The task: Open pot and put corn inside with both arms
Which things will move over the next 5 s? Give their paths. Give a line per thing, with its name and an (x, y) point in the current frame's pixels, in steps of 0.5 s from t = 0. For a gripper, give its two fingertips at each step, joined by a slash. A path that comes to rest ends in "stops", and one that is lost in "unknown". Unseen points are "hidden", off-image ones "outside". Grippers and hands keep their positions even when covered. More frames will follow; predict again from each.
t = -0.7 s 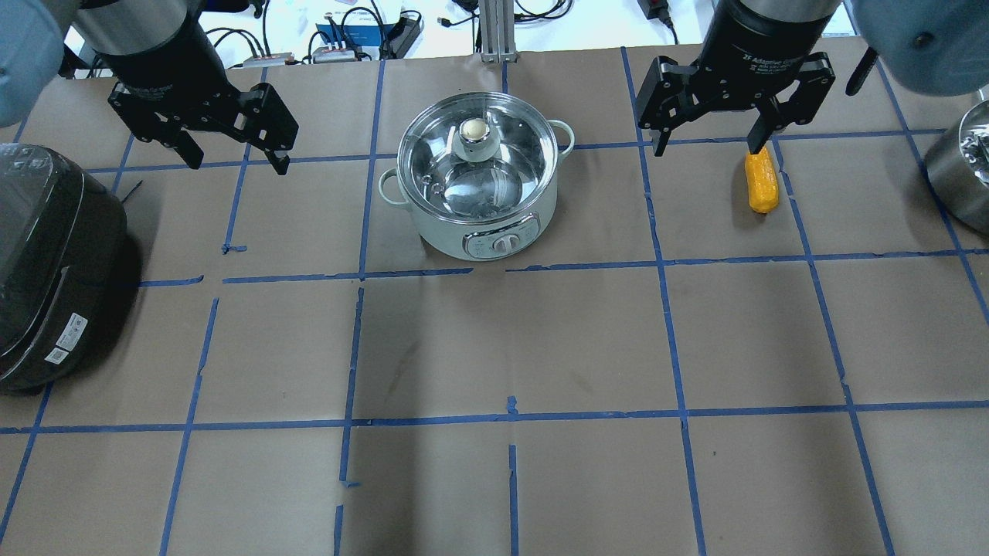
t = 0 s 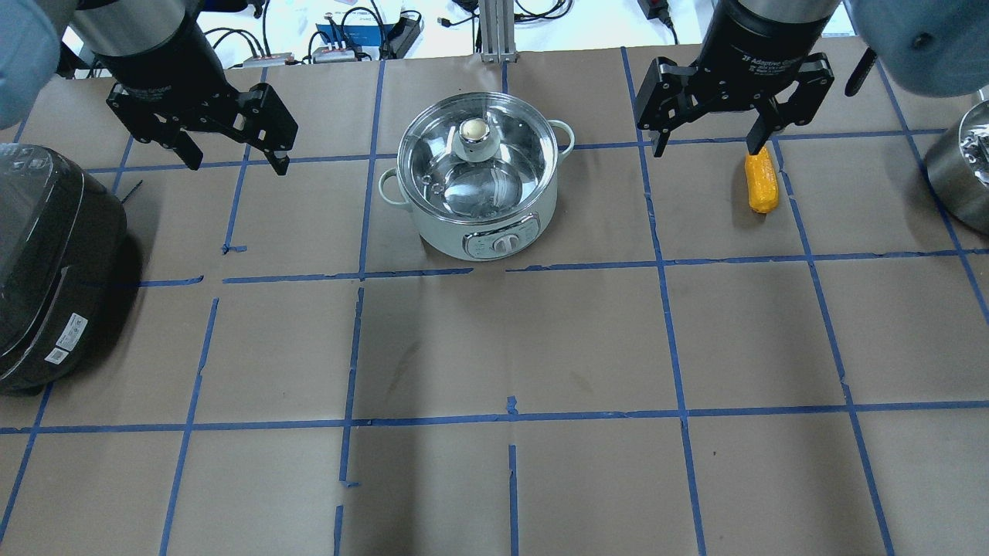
glass pot lid: (476, 156) (476, 156) (476, 156) (476, 156) (476, 156) (476, 156) (469, 147) (461, 136) (453, 125) (333, 104) (280, 136)
yellow corn cob: (760, 178) (760, 178) (760, 178) (760, 178) (760, 178) (760, 178) (760, 178) (760, 178) (760, 178) (758, 169) (693, 123)
robot's left gripper: (203, 164)/(282, 168) (208, 163)/(286, 166) (222, 164)/(298, 165) (241, 155)/(315, 154) (369, 121)/(436, 119) (430, 130)/(490, 125) (441, 140)/(499, 134) (463, 139)/(496, 135) (432, 106)/(466, 102) (304, 84)/(338, 81) (255, 119)/(285, 117)
robot's right gripper: (659, 150)/(746, 148) (659, 151)/(746, 149) (659, 150)/(747, 149) (679, 133)/(767, 134) (758, 92)/(842, 99) (757, 128)/(821, 132) (752, 165)/(806, 168) (744, 174)/(795, 178) (741, 183)/(785, 187) (753, 179)/(776, 180) (685, 126)/(709, 123)

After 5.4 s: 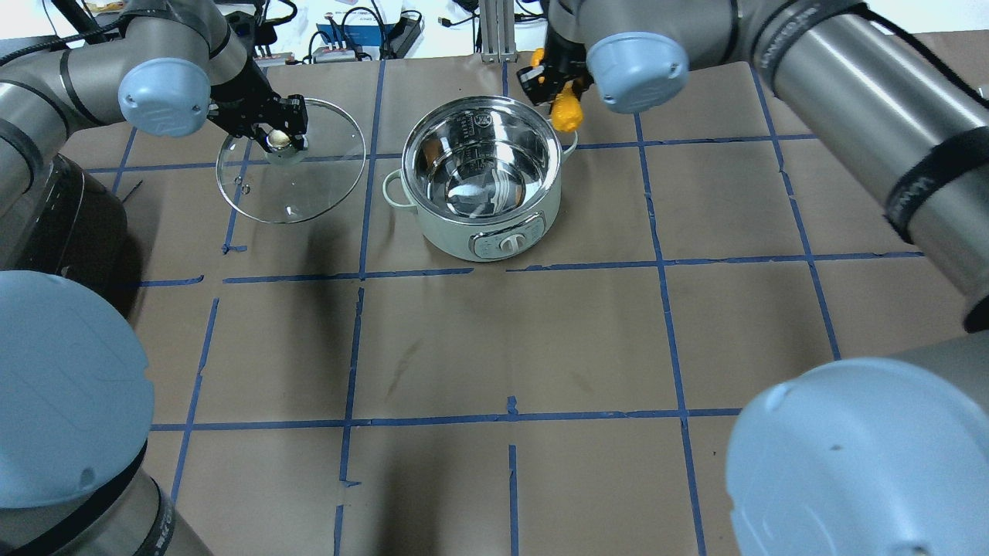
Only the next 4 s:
glass pot lid: (291, 161) (299, 187) (305, 198) stops
yellow corn cob: (556, 94) (480, 129) (476, 166) (479, 179) stops
robot's left gripper: (272, 147)/(300, 145) (282, 174)/(309, 173) (287, 184)/(314, 184) (259, 166)/(310, 165) (219, 148)/(282, 146) (246, 149)/(317, 156) (235, 147)/(307, 152) stops
robot's right gripper: (549, 108)/(573, 100) (467, 137)/(491, 131) (468, 179)/(491, 174) (466, 183)/(499, 175) (464, 148)/(522, 136) (557, 116)/(631, 109) (650, 125)/(734, 123) (674, 134)/(759, 131) (674, 139)/(759, 135)

